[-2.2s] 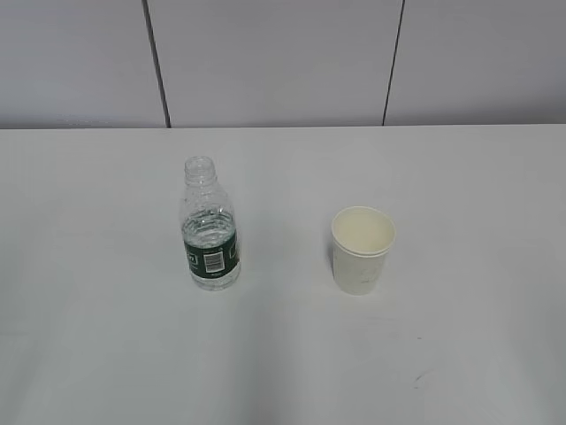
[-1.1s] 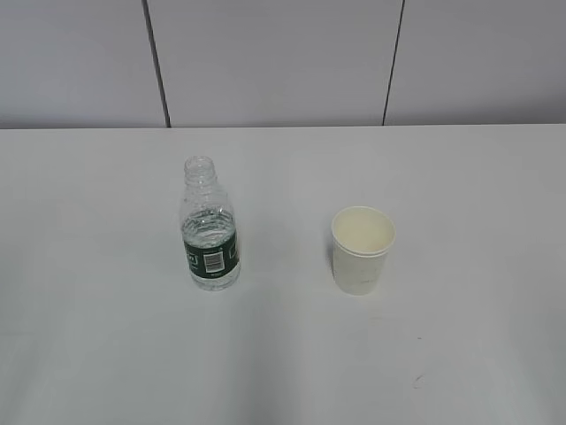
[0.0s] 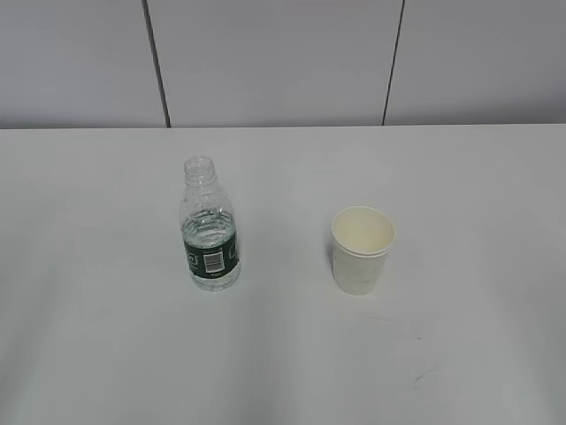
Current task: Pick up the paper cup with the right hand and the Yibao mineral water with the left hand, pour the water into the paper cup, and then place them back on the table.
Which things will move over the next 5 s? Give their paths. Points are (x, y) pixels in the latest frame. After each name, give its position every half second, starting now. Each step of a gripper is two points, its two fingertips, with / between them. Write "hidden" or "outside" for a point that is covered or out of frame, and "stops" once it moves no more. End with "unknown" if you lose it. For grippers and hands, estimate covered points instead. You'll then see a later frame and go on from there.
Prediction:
robot's left gripper: outside outside outside (53, 191)/(101, 203) (103, 211)/(144, 228) (149, 242)/(183, 265) (156, 251)/(188, 275) (156, 251)/(188, 275) (156, 251)/(189, 275) (171, 253)/(201, 279) (187, 231)/(216, 256)
robot's right gripper: outside outside (558, 165)/outside (441, 228)/(485, 203) (405, 260)/(442, 236) (380, 290)/(410, 262) (360, 289)/(385, 258) (348, 282)/(371, 251) (346, 276)/(369, 245) stops

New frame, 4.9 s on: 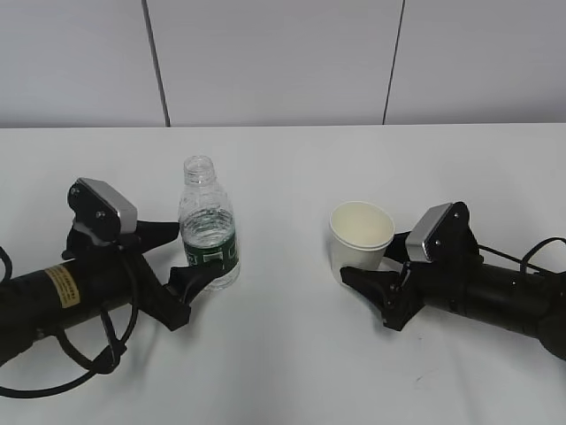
clear water bottle with green label: (209, 226) (209, 226) (208, 224) (209, 225) (209, 221) (203, 212) (199, 205) (201, 192) (204, 176) (206, 178) (206, 181)
white paper cup: (360, 243) (360, 243) (360, 243) (360, 243) (336, 255) (294, 263) (276, 269) (274, 267) (272, 260) (265, 271) (262, 276)
robot's left gripper: (185, 235)/(214, 260) (201, 234)/(229, 259) (208, 236)/(230, 256) (212, 239)/(231, 258) (213, 234)/(228, 254) (199, 204)/(214, 226) (197, 195)/(208, 219) (198, 170)/(208, 195) (196, 154)/(205, 179) stops
robot's right gripper: (347, 273)/(367, 246) (347, 273)/(367, 246) (347, 273)/(367, 246) (347, 272)/(367, 247) (328, 286)/(341, 254) (291, 303)/(294, 263) (278, 302)/(277, 265) (281, 306)/(280, 269) (277, 293)/(275, 256) (274, 306)/(268, 268) (272, 311)/(265, 272)

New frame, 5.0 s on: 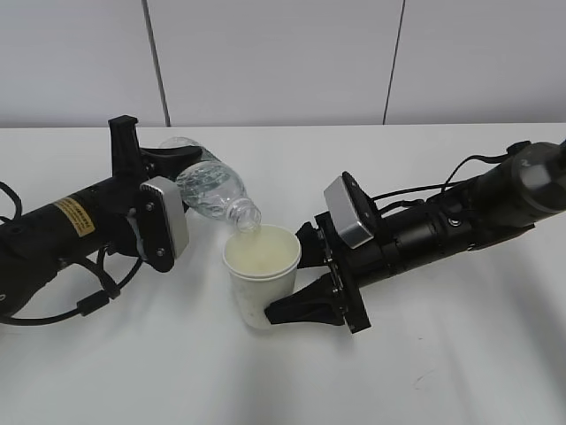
clear water bottle with green label: (206, 181) (207, 181) (210, 173) (210, 171) (210, 170) (208, 167) (206, 164) (204, 151) (207, 163) (210, 189) (210, 198)
white paper cup: (262, 276) (262, 276) (264, 279) (265, 281) (265, 284) (265, 285) (266, 284) (262, 268) (275, 245) (295, 215) (317, 185)
robot's left gripper: (198, 155)/(203, 178) (199, 155)/(202, 177) (202, 137)/(205, 160) (203, 138)/(205, 159) (201, 136)/(203, 158) (199, 134)/(200, 156) (198, 130)/(200, 152) (202, 131)/(214, 155) (212, 156)/(228, 170) (215, 204)/(230, 219) (216, 215)/(230, 229)
robot's right gripper: (272, 311)/(265, 272) (271, 311)/(265, 272) (275, 313)/(270, 275) (276, 314)/(271, 276) (278, 318)/(272, 279) (278, 318)/(272, 280) (279, 319)/(273, 281) (271, 300)/(269, 263) (269, 295)/(267, 257) (297, 247)/(302, 215) (311, 211)/(327, 186)

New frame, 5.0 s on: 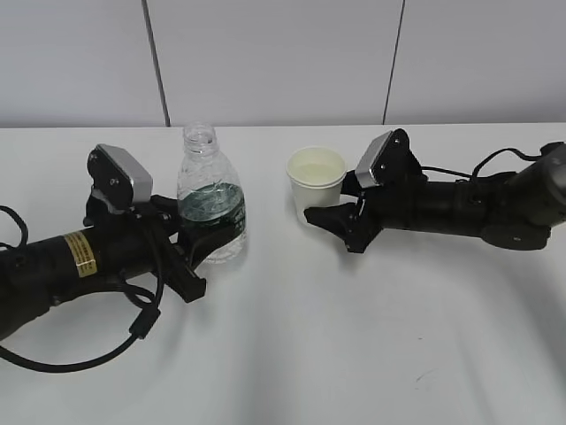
clear water bottle with green label: (210, 196) (208, 222) stops
robot's left gripper: (216, 212)/(230, 226) (209, 234)/(224, 250) (203, 227)/(230, 255) (149, 230)/(180, 255) (97, 201)/(134, 217) (73, 177)/(111, 189) outside/(43, 217) outside outside outside outside
robot's right gripper: (310, 213)/(326, 187) (314, 206)/(333, 185) (310, 207)/(336, 181) (331, 222)/(358, 198) (412, 182)/(446, 166) (443, 177)/(479, 170) (434, 159)/(467, 160) (431, 159)/(463, 161) stops

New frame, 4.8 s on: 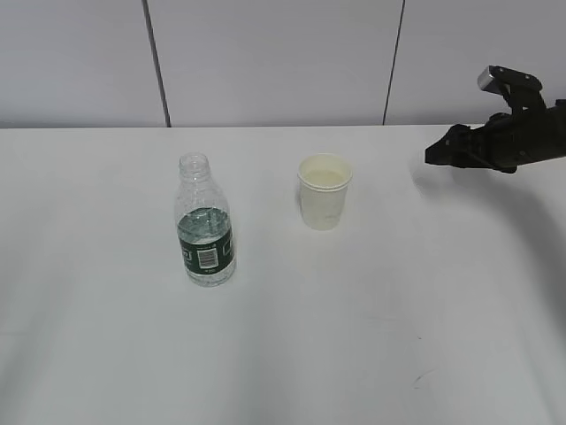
robot's right gripper: (431, 159)/(463, 162) (431, 159)/(463, 162) (431, 159)/(463, 161) (431, 159)/(463, 161) (431, 159)/(463, 161) (431, 159)/(463, 161) (430, 159)/(461, 162) (428, 151)/(458, 154) (510, 159)/(558, 157) (506, 199)/(556, 186) outside

